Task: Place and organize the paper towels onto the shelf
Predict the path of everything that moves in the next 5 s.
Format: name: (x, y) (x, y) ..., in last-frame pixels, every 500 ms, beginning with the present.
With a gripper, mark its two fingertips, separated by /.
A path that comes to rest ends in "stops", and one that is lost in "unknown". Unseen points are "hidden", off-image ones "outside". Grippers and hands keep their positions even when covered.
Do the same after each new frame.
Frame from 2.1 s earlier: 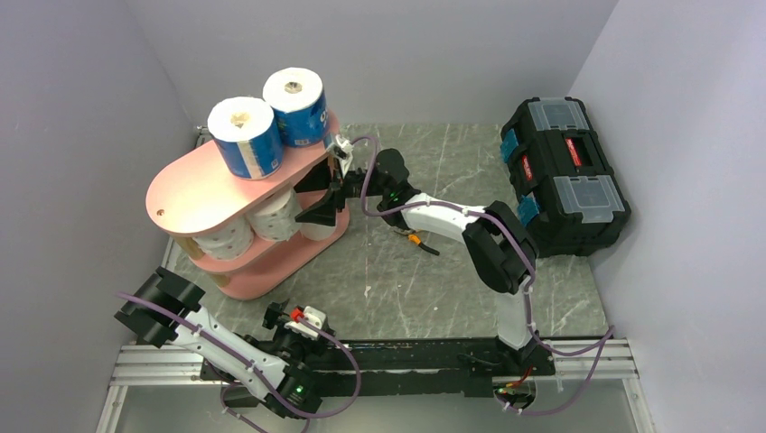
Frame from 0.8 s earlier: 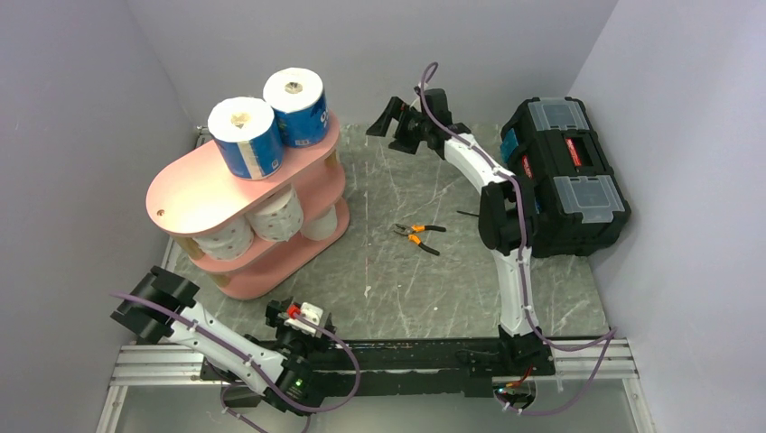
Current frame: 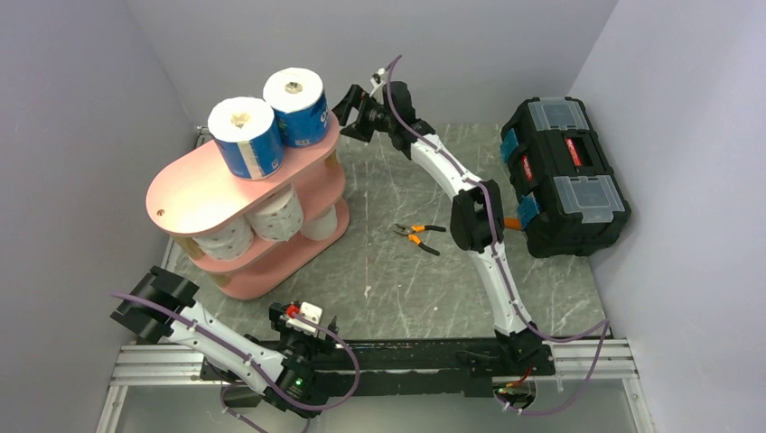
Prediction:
robot's right gripper: (324, 119)/(342, 132) (321, 123)/(340, 136) (327, 124)/(343, 134) (338, 128)/(349, 133) (340, 130)/(352, 138) (342, 127)/(353, 139) (331, 112)/(347, 122) (321, 127)/(342, 133) (325, 128)/(335, 131) (337, 131)/(344, 134) (352, 137)/(359, 140)

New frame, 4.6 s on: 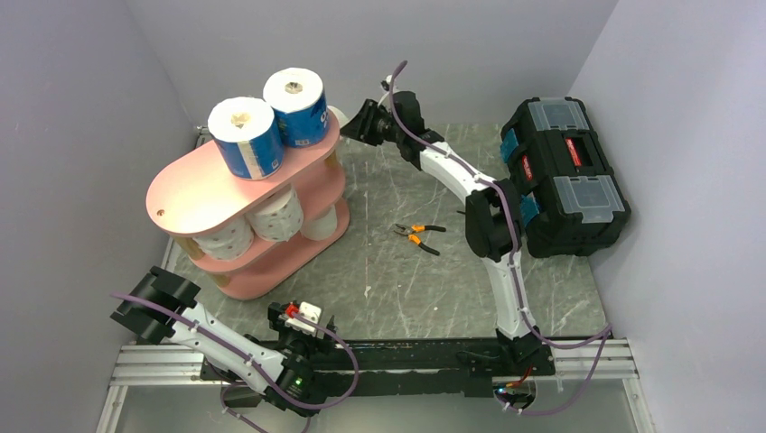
dotted paper towel roll: (329, 128) hidden hidden hidden hidden (341, 143) (374, 177) stops
robot's right gripper: (341, 132)/(348, 135) (358, 143)/(366, 147) (338, 107)/(358, 113) (318, 132)/(340, 137) (328, 136)/(351, 142) (349, 149)/(373, 154) (392, 184)/(419, 193) (385, 155)/(412, 159) (363, 169)/(391, 159) (378, 157)/(408, 156) (376, 162)/(403, 162)

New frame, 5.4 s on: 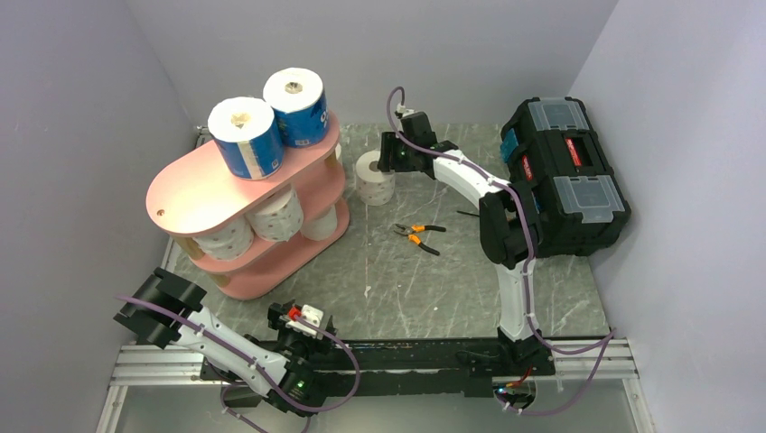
dotted paper towel roll: (375, 178) (382, 178) (365, 172) (351, 178) (334, 183) (324, 186) stops
robot's right gripper: (380, 167)/(396, 167) (393, 164)/(404, 164) (379, 162)/(391, 159) (359, 163)/(371, 160) (344, 166)/(356, 164) (328, 164)/(344, 162) (322, 166)/(349, 163) (321, 168)/(350, 165) (317, 167)/(344, 164) (317, 167)/(342, 165) (361, 177)/(373, 173)

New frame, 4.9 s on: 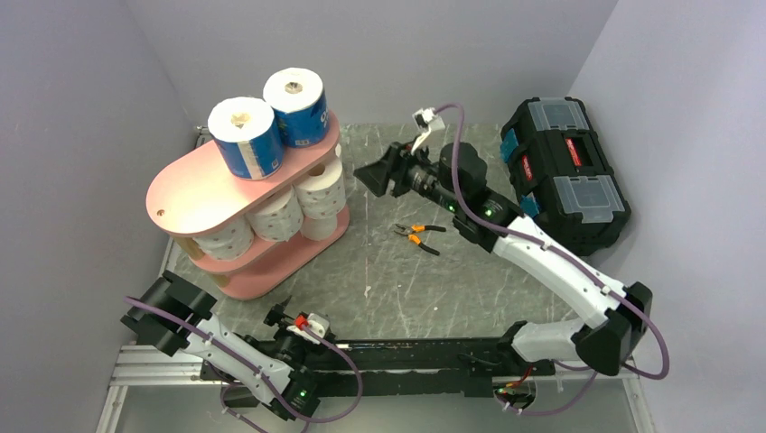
dotted paper towel roll: (320, 189) (320, 189) (316, 187) (310, 182) (308, 180) (307, 179) (306, 178) (306, 171) stops
robot's right gripper: (355, 171)/(372, 165) (360, 201)/(360, 201) (338, 192)/(338, 192) (331, 183)/(331, 183) (327, 182)/(327, 182) (309, 217)/(310, 217) (295, 226)/(295, 225) (288, 222)/(288, 222) (283, 220)/(283, 220) (301, 215)/(301, 215) (361, 150)/(386, 152)

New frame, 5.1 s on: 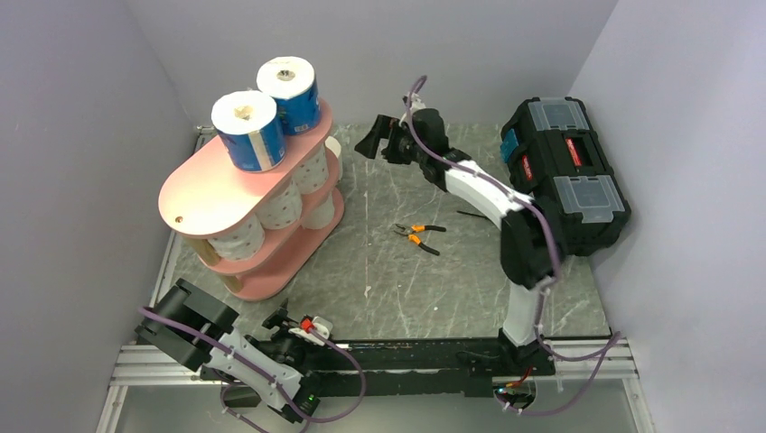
plain white paper towel roll: (323, 159) (323, 159) (323, 159) (323, 159) (323, 159) (323, 159) (323, 159) (326, 158) (337, 161) (354, 167) (363, 195)
robot's right gripper: (357, 147)/(382, 152) (354, 148)/(373, 160) (322, 144)/(342, 152) (324, 154)/(347, 160) (325, 153)/(345, 162) (324, 140)/(343, 151) (323, 149)/(342, 158) (332, 152)/(340, 157) (338, 153)/(345, 157) (362, 158)/(370, 163) (398, 178)/(408, 181)

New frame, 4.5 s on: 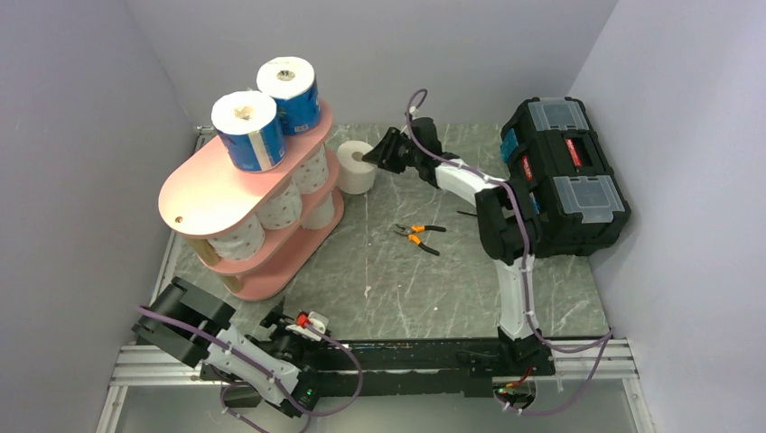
plain white paper towel roll: (356, 167) (364, 197) (373, 228) (382, 258) (384, 259) (384, 260) (384, 260) (384, 260) (384, 260) (384, 258) (381, 254)
robot's left gripper: (285, 297)/(315, 311) (290, 295)/(321, 311) (297, 296)/(329, 312) (303, 290)/(340, 303) (311, 268)/(348, 283) (289, 250)/(332, 262) (260, 239)/(305, 243) (296, 248)/(336, 261) (330, 279)/(359, 302) (332, 307)/(345, 316) (323, 325)/(323, 325)
robot's right gripper: (365, 158)/(373, 163) (398, 184)/(408, 187) (384, 243)/(395, 242) (383, 247)/(401, 245) (382, 233)/(412, 230) (386, 234)/(415, 230) (386, 233)/(414, 228) (387, 237)/(416, 234) (388, 246)/(415, 244) (387, 250)/(412, 249) (385, 248)/(400, 247)

